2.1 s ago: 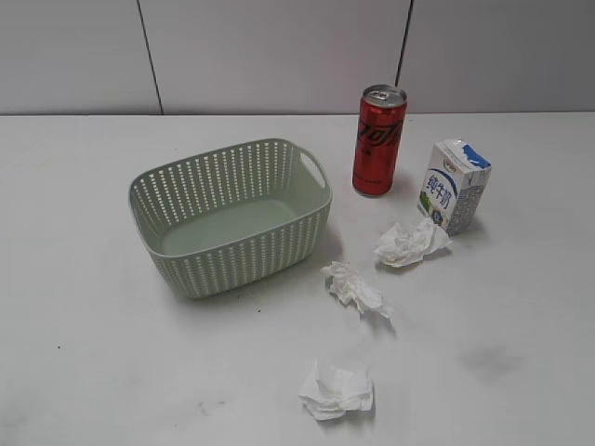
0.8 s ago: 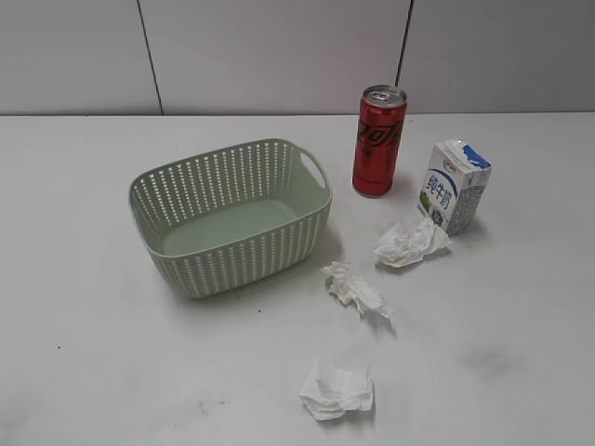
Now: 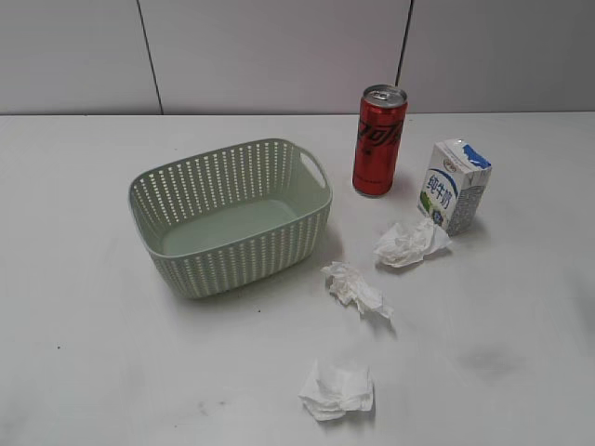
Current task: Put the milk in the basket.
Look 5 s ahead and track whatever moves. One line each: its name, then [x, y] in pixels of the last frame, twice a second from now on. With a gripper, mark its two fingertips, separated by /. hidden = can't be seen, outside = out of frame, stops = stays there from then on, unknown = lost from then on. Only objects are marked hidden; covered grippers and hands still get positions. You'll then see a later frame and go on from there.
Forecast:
white and blue milk carton: [455, 187] [455, 187] [455, 187] [455, 187] [455, 187] [456, 186] [464, 145] [421, 128] [341, 148] [265, 168] [263, 190]
robot's right gripper: outside [500, 113]/[555, 96] [463, 137]/[511, 123] [447, 177]/[489, 163] [431, 199]/[469, 186] [437, 197]/[460, 190] [445, 159]/[469, 152] [438, 44]/[465, 38] [281, 106]/[306, 91] [248, 172]/[268, 155] [247, 198]/[266, 181]

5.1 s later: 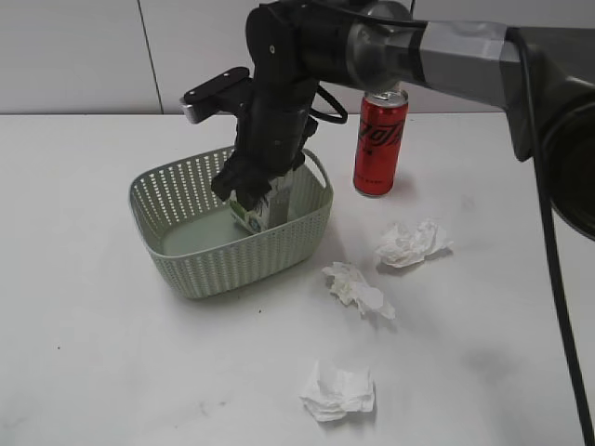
robot's right gripper: [248, 201]/[267, 185] [237, 207]/[273, 176] [269, 62]/[317, 27] [463, 3]/outside outside outside outside stops

